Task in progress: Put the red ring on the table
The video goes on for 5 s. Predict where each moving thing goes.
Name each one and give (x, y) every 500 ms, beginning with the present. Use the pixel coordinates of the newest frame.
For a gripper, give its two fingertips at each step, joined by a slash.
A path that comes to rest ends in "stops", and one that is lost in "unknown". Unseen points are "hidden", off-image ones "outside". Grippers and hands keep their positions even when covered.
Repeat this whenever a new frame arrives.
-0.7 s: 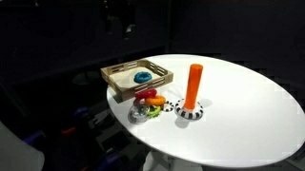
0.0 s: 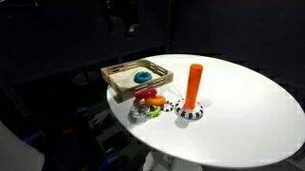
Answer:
gripper: (127, 39)/(112, 35) (147, 36)/(133, 34) (166, 45)/(152, 43) (166, 47)/(153, 45) (164, 72)/(151, 67) (157, 91)/(145, 84) (161, 94)/(147, 90) (160, 93)/(148, 89) (161, 96)/(148, 91) (158, 99)/(151, 96) (159, 96)/(154, 95)

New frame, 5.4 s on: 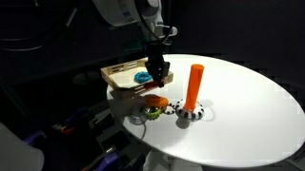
red ring: (154, 85) (150, 74) (145, 69) (146, 69) (145, 68) (144, 70) (144, 71) stops
gripper: (162, 88)/(157, 86) (155, 76)/(152, 74) (151, 73)/(147, 71) (151, 74)/(148, 72) (149, 71)/(146, 69) (148, 73)/(145, 71) (148, 76)/(146, 74) (149, 77)/(145, 72) (151, 75)/(144, 67) (150, 70)/(141, 63) (144, 59)/(134, 55)

